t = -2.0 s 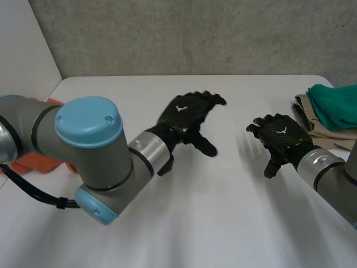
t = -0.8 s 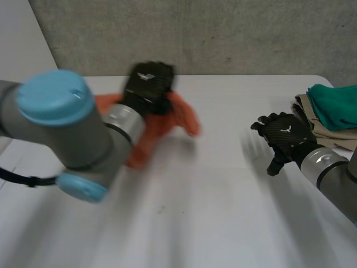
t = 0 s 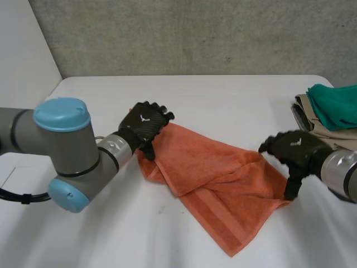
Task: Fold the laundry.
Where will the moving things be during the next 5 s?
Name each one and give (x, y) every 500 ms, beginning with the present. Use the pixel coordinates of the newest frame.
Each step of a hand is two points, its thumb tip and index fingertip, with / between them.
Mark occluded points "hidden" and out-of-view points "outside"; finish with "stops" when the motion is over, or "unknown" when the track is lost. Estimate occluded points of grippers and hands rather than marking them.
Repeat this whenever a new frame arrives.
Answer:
orange towel: (209, 179) (204, 174) (201, 90) (193, 128) (195, 143) (195, 145) (197, 148) (199, 154) (200, 165) (193, 158) (173, 123)
left robot hand: (152, 159)/(172, 117) (155, 156)/(167, 138) (113, 56)/(119, 38) (127, 111)/(134, 95) (131, 136)/(137, 121) (128, 134)/(134, 118) (122, 119)/(128, 104) (119, 120)/(126, 105) (121, 147)/(130, 130) (121, 138)/(130, 120) (115, 77)/(124, 57)
right robot hand: (289, 198)/(261, 150) (269, 208)/(251, 185) (310, 74)/(297, 50) (293, 94)/(285, 65) (270, 137)/(267, 93) (243, 165)/(236, 131) (265, 134)/(256, 113) (278, 127)/(265, 110) (276, 154)/(259, 130) (272, 150)/(256, 122) (267, 97)/(257, 73)

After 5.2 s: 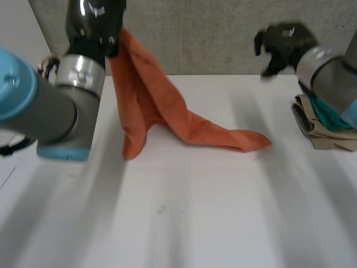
orange towel: (165, 109) (191, 136) (182, 137) (179, 130) (201, 150) (214, 184) (203, 123) (185, 58) (179, 130) (180, 142) (180, 142)
left robot hand: (113, 53)/(121, 32) (132, 161)/(146, 134) (119, 160)/(136, 128) (106, 135)/(121, 101) (122, 136)/(134, 110) (133, 164)/(146, 141) (110, 94)/(120, 81) (92, 32)/(99, 28) (118, 160)/(127, 137) (103, 163)/(114, 127) (93, 170)/(105, 131)
right robot hand: (264, 75)/(257, 54) (243, 149)/(216, 113) (192, 152)/(175, 120) (204, 135)/(191, 117) (245, 152)/(227, 127) (272, 192)/(245, 158) (292, 108)/(273, 90) (299, 30)/(290, 26) (283, 153)/(270, 129) (287, 177)/(262, 137) (287, 177)/(267, 153)

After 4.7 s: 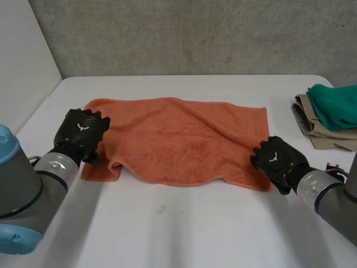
orange towel: (180, 142) (180, 142) (181, 141) (181, 140) (182, 140) (187, 165) (187, 152) (185, 144) (183, 145) (183, 145) (194, 146)
left robot hand: (97, 164)/(107, 123) (90, 174)/(103, 137) (119, 181)/(128, 146) (110, 176)/(118, 147) (94, 167)/(101, 146) (73, 205)/(91, 185) (101, 153)/(113, 138) (121, 122)/(130, 106) (110, 139)/(126, 106) (95, 157)/(111, 113) (91, 156)/(106, 111)
right robot hand: (282, 191)/(254, 164) (291, 167)/(276, 145) (299, 166)/(287, 143) (305, 166)/(293, 144) (310, 165)/(297, 146) (327, 194)/(308, 176) (304, 155)/(290, 138) (285, 130)/(276, 106) (280, 140)/(269, 104) (283, 164)/(271, 125) (310, 165)/(299, 139)

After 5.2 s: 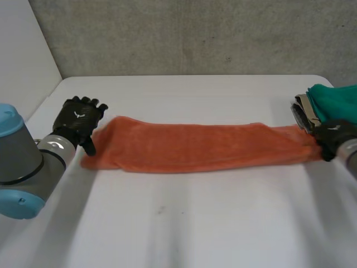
orange towel: (201, 146) (198, 149) (196, 152) (194, 155) (190, 157) (189, 158) (189, 158) (186, 158) (183, 161) (181, 162) (180, 162)
left robot hand: (92, 154)/(106, 107) (113, 152)/(127, 106) (134, 150)/(148, 105) (155, 149)/(169, 103) (133, 143)/(145, 94) (144, 153)/(156, 107) (177, 174)/(191, 135) (166, 169)/(177, 142) (152, 181)/(168, 134) (150, 181)/(166, 139) (151, 176)/(169, 135)
right robot hand: (326, 159)/(316, 140) (297, 166)/(288, 147) (268, 173)/(260, 154) (239, 181)/(233, 161) (182, 179)/(165, 154) (185, 173)/(169, 139) (229, 165)/(221, 121) (229, 154)/(219, 109) (200, 174)/(189, 136) (204, 176)/(192, 136) (204, 177)/(190, 138)

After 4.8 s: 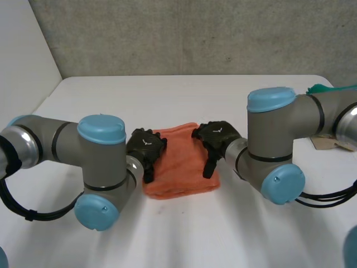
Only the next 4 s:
orange towel: (180, 162) (179, 161) (178, 160) (177, 159) (177, 158) (177, 158) (209, 140) (267, 114) (329, 88)
left robot hand: (148, 181)/(165, 142) (155, 169)/(175, 125) (162, 156)/(185, 108) (168, 146)/(192, 94) (168, 147)/(192, 94) (168, 147)/(192, 95) (167, 146)/(193, 93) (175, 151)/(205, 97) (185, 159)/(221, 102)
right robot hand: (207, 176)/(194, 135) (199, 178)/(185, 141) (190, 179)/(176, 147) (184, 180)/(170, 152) (184, 183)/(170, 150) (185, 186)/(170, 149) (215, 158)/(202, 131) (276, 126)/(267, 101) (344, 95)/(338, 70)

